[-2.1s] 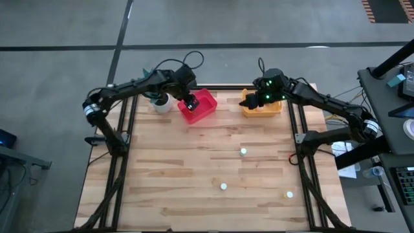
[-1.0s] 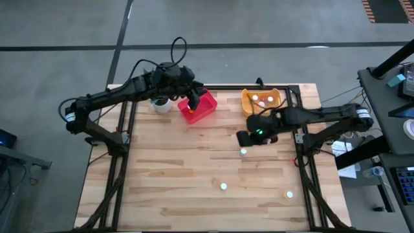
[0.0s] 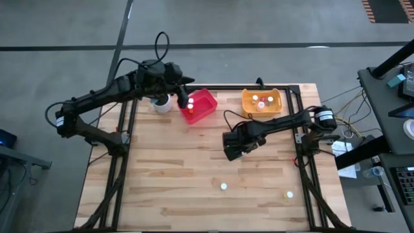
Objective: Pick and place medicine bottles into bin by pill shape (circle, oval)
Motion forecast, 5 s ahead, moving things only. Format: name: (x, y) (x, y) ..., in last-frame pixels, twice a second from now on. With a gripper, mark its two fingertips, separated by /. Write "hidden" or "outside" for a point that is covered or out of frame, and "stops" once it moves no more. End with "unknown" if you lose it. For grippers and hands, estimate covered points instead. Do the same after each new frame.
robot's left gripper: (195, 81)/(198, 86) (194, 82)/(197, 88) (194, 82)/(198, 88) (199, 94)/(202, 100) (200, 97)/(203, 102) (200, 96)/(203, 101) (190, 88)/(193, 93) (185, 84)/(188, 89) stops
robot's right gripper: (239, 153)/(246, 150) (241, 153)/(245, 151) (242, 151)/(245, 149) (236, 123)/(240, 120) (231, 99)/(234, 97) (216, 96)/(219, 93) (206, 93)/(208, 91) (202, 95)/(205, 93) (201, 97)/(203, 94) (203, 99)/(205, 97) (205, 99)/(208, 96)

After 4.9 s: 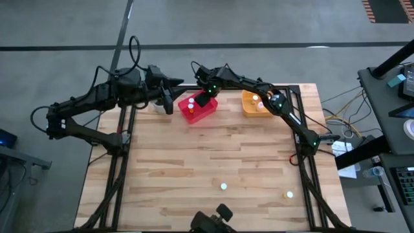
robot's left gripper: (184, 81)/(188, 87) (184, 80)/(187, 86) (184, 80)/(187, 86) (184, 80)/(187, 86) (184, 80)/(187, 86) (184, 80)/(187, 86) (184, 81)/(187, 87) (184, 83)/(188, 89) (200, 105)/(203, 109) (220, 147)/(223, 152) (218, 181)/(219, 187)
robot's right gripper: (205, 99)/(208, 96) (205, 99)/(209, 96) (205, 90)/(209, 86) (209, 81)/(212, 78) (213, 82)/(216, 80) (226, 110)/(227, 108) (241, 145)/(242, 142) (267, 152)/(270, 150) (259, 151)/(260, 148) (253, 144)/(253, 141) (253, 144)/(253, 141)

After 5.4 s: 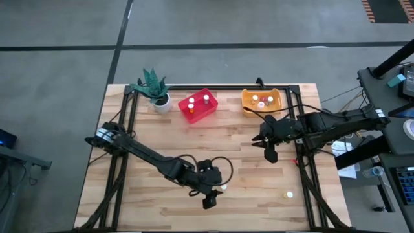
pale bottle with white cap: (223, 186) (223, 186) (223, 186) (223, 186) (223, 186) (224, 184) (218, 153) hidden hidden hidden hidden
robot's left gripper: (220, 182)/(222, 192) (226, 181)/(227, 193) (225, 180)/(226, 191) (223, 179)/(224, 190) (226, 181)/(227, 190) (227, 183)/(227, 188) (221, 155)/(222, 160) (213, 113)/(216, 116) (205, 95)/(208, 97) (200, 99)/(204, 101) (197, 100)/(200, 101)
robot's right gripper: (252, 144)/(252, 141) (249, 146)/(250, 143) (249, 146)/(249, 143) (249, 146)/(249, 143) (249, 146)/(249, 143) (249, 146)/(249, 143) (249, 146)/(249, 143) (248, 144)/(249, 141) (247, 138)/(248, 135) (247, 134)/(248, 131) (246, 133)/(248, 130)

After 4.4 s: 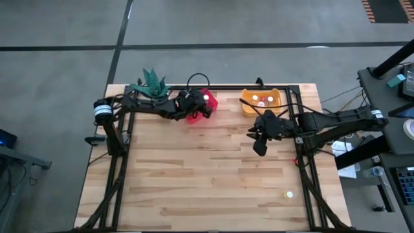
robot's left gripper: (201, 99)/(204, 101) (197, 99)/(201, 101) (197, 100)/(200, 101) (198, 101)/(201, 102) (197, 100)/(201, 102) (198, 98)/(203, 100) (203, 93)/(208, 97) (206, 108)/(209, 111) (206, 122)/(206, 128) (203, 122)/(202, 128) (203, 122)/(203, 128)
robot's right gripper: (247, 135)/(248, 132) (247, 133)/(248, 131) (246, 133)/(248, 130) (246, 132)/(247, 130) (246, 132)/(247, 130) (246, 132)/(247, 130) (246, 134)/(247, 131) (247, 152)/(248, 151) (250, 182)/(252, 181) (283, 208)/(286, 206) (295, 193)/(296, 193)

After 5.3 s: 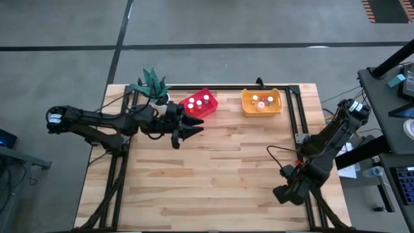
robot's left gripper: (204, 122)/(204, 128) (203, 118)/(204, 123) (203, 115)/(204, 120) (203, 115)/(204, 120) (203, 115)/(204, 121) (197, 116)/(197, 122) (187, 115)/(187, 121) (186, 113)/(186, 119) (185, 107)/(187, 113) stops
robot's right gripper: (289, 197)/(293, 195) (286, 196)/(295, 192) (284, 198)/(292, 194) (288, 198)/(291, 196) (283, 193)/(287, 191) (258, 169)/(262, 167) (230, 141)/(234, 139) (218, 113)/(221, 111) (214, 99)/(217, 97) (209, 98)/(212, 96) (207, 100)/(210, 99)

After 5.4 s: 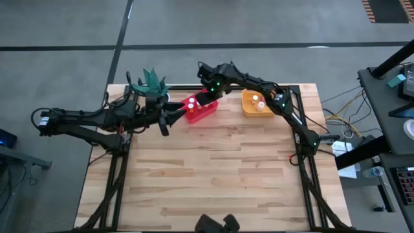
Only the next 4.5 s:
robot's left gripper: (185, 104)/(187, 109) (184, 103)/(187, 108) (184, 103)/(186, 108) (184, 102)/(186, 107) (184, 102)/(186, 107) (184, 102)/(186, 107) (181, 102)/(183, 107) (184, 106)/(186, 111) (183, 108)/(185, 116) (178, 112)/(179, 116)
robot's right gripper: (208, 103)/(211, 101) (209, 101)/(212, 99) (209, 102)/(212, 100) (209, 104)/(214, 100) (208, 100)/(214, 96) (205, 108)/(210, 102) (216, 128)/(218, 120) (223, 144)/(224, 137) (237, 136)/(236, 127) (255, 117)/(257, 108)

